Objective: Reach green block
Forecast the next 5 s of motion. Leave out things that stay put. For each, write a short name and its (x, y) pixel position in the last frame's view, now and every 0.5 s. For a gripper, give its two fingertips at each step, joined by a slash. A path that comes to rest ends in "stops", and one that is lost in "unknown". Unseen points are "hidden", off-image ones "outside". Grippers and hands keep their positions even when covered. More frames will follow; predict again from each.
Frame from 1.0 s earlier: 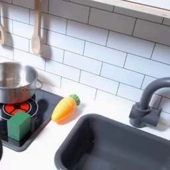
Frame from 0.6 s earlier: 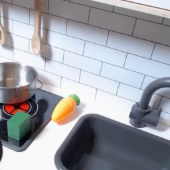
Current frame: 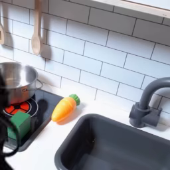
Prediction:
black robot gripper: outside outside (8, 166)/(0, 155) (6, 148)/(0, 139) (3, 136)/(0, 127) (6, 130)/(0, 122) (11, 124)/(0, 116) (14, 124)/(0, 116) (16, 124)/(0, 116) (23, 129)/(0, 120) (29, 133)/(1, 123)

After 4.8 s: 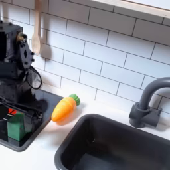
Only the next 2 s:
black robot gripper: (28, 132)/(0, 122) (31, 135)/(3, 125) (33, 137)/(5, 127) (30, 140)/(3, 130) (28, 142)/(2, 132)

